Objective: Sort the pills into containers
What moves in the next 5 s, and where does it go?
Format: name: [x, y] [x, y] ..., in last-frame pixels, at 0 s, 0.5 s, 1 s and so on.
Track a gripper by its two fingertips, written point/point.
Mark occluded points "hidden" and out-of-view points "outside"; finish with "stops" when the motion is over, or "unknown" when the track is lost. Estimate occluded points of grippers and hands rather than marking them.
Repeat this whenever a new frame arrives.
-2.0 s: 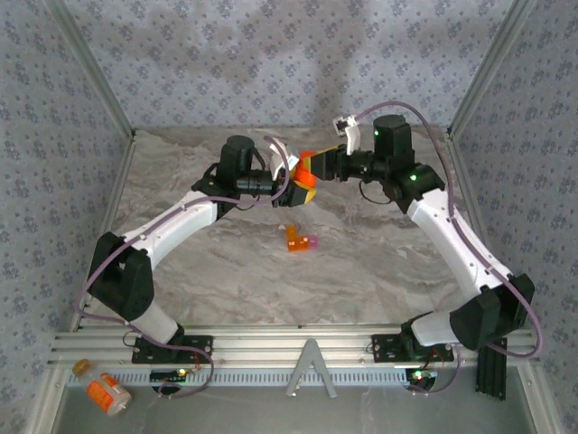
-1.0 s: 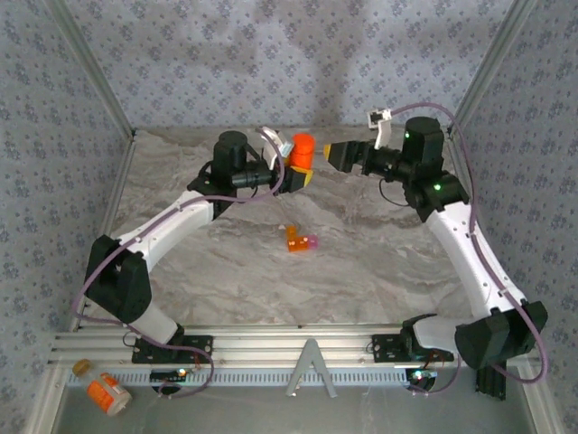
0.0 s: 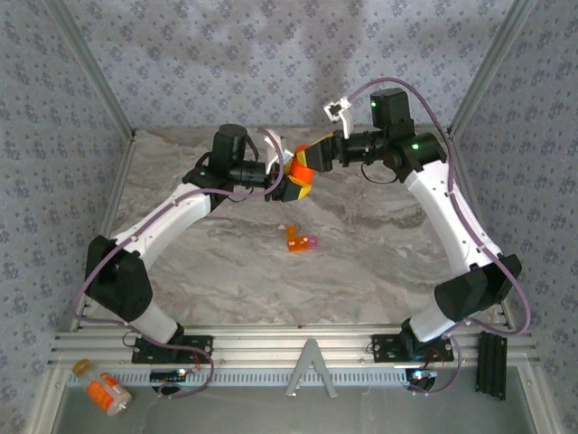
robot's right gripper: [299, 157]/[311, 149] [300, 159]/[309, 155] [300, 158]/[310, 158] [306, 151]/[325, 155] [317, 138]/[331, 133] [299, 148]/[312, 140] [298, 151]/[310, 143] [298, 151]/[314, 141] [298, 151]/[314, 141] [298, 154]/[312, 146] [299, 154]/[308, 150]

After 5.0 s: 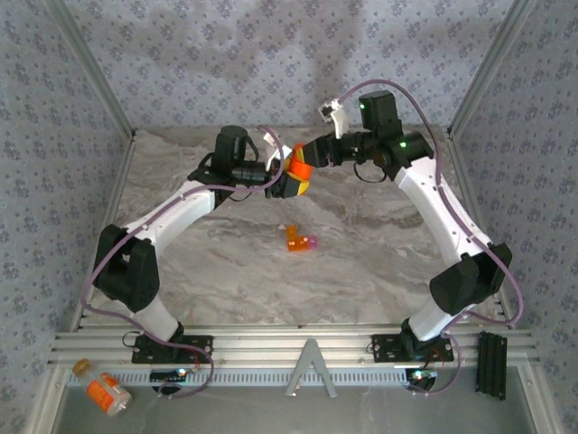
orange pill bottle: [300, 165] [299, 165] [302, 155] [303, 148] [305, 153] [305, 153] [305, 154] [306, 155] [306, 156] [300, 147] [301, 150]
robot's left gripper: [304, 173]/[308, 183] [300, 170]/[308, 179] [304, 159]/[313, 168] [308, 153]/[312, 165] [310, 160]/[312, 171] [310, 161]/[312, 172] [311, 161]/[313, 172] [312, 159]/[317, 170] [308, 159]/[318, 169] [298, 149]/[306, 158] [307, 157]/[309, 168]
robot's right gripper: [299, 154]/[308, 150] [297, 151]/[309, 150] [305, 142]/[328, 144] [319, 130]/[328, 126] [308, 135]/[315, 131] [305, 139]/[311, 134] [307, 141]/[311, 138] [306, 140]/[314, 138] [303, 141]/[314, 141] [320, 132]/[335, 130] [307, 130]/[315, 125]

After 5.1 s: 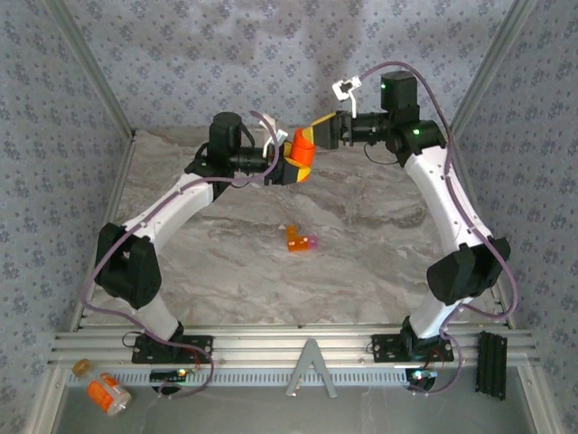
robot's left gripper: [307, 158]/[309, 169] [307, 159]/[309, 170] [304, 161]/[314, 171] [305, 152]/[316, 162] [301, 147]/[304, 158] [303, 157]/[304, 168] [304, 158]/[310, 168] [306, 150]/[316, 159] [304, 146]/[308, 157] [310, 160]/[311, 171] [311, 161]/[312, 172]
robot's right gripper: [303, 134]/[311, 128] [300, 139]/[304, 136] [299, 144]/[308, 142] [303, 137]/[321, 136] [308, 130]/[319, 122] [297, 139]/[304, 134] [297, 141]/[305, 138] [302, 136]/[320, 133] [315, 132]/[327, 124] [304, 136]/[313, 130] [302, 139]/[310, 134]

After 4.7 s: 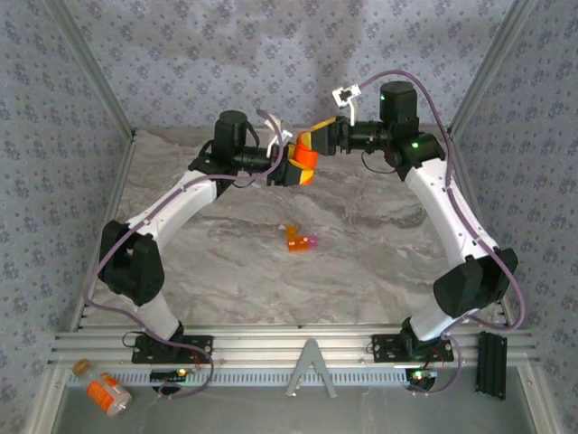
robot's left gripper: [311, 161]/[312, 172] [311, 161]/[312, 171] [310, 160]/[318, 170] [310, 152]/[320, 161] [310, 151]/[315, 163] [313, 158]/[315, 170] [314, 160]/[316, 172] [313, 163]/[318, 174] [309, 152]/[319, 162] [300, 145]/[307, 155] [309, 150]/[311, 162]
robot's right gripper: [302, 138]/[311, 132] [302, 138]/[309, 133] [301, 138]/[311, 136] [308, 129]/[325, 128] [319, 122]/[334, 114] [303, 140]/[313, 132] [301, 143]/[308, 137] [301, 146]/[311, 142] [302, 137]/[316, 134] [323, 131]/[339, 125] [301, 137]/[313, 128]

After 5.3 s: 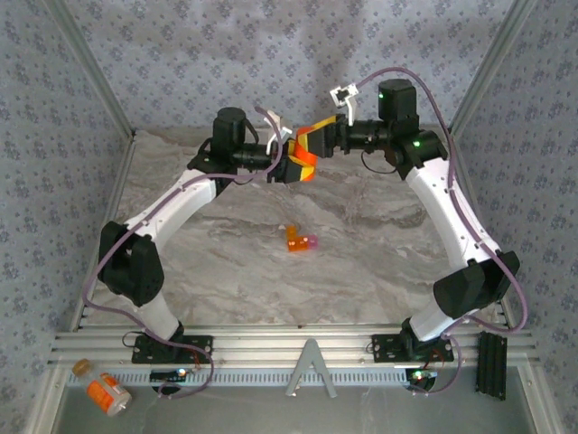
robot's left gripper: [311, 157]/[312, 168] [311, 157]/[313, 168] [306, 160]/[315, 169] [309, 153]/[316, 164] [312, 155]/[313, 167] [312, 160]/[313, 171] [310, 162]/[317, 172] [313, 151]/[324, 161] [301, 148]/[306, 159] [308, 158]/[308, 169] [307, 158]/[308, 168]
robot's right gripper: [300, 139]/[311, 131] [301, 138]/[309, 133] [300, 141]/[311, 140] [322, 129]/[341, 128] [304, 133]/[317, 126] [300, 141]/[308, 136] [298, 143]/[310, 141] [301, 132]/[322, 134] [315, 126]/[331, 119] [300, 138]/[311, 130] [299, 138]/[305, 133]

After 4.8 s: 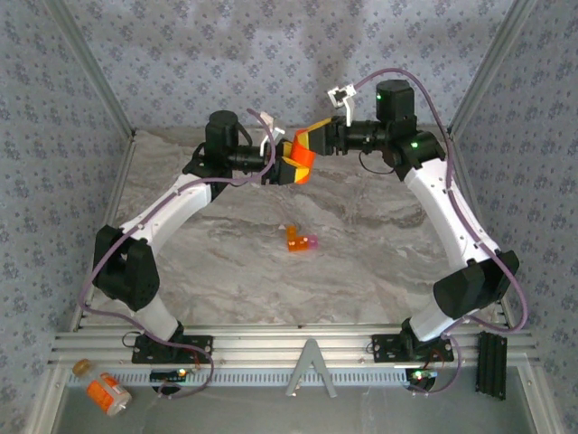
orange pill bottle: [303, 155] [302, 156] [302, 153] [303, 150] [307, 152] [307, 154] [309, 154] [310, 154] [311, 158] [331, 177] [350, 197]
robot's left gripper: [308, 159]/[308, 169] [307, 160]/[312, 170] [303, 159]/[314, 170] [304, 149]/[309, 160] [312, 155]/[314, 167] [313, 156]/[317, 167] [311, 155]/[320, 166] [314, 155]/[317, 167] [317, 161]/[318, 173] [307, 168]/[313, 184] [270, 161]/[292, 178]
robot's right gripper: [300, 138]/[306, 134] [296, 139]/[306, 137] [301, 140]/[313, 141] [318, 132]/[335, 129] [302, 138]/[314, 132] [300, 137]/[309, 133] [307, 139]/[328, 140] [315, 142]/[332, 136] [302, 151]/[312, 146] [317, 158]/[328, 155] [343, 193]/[357, 193]

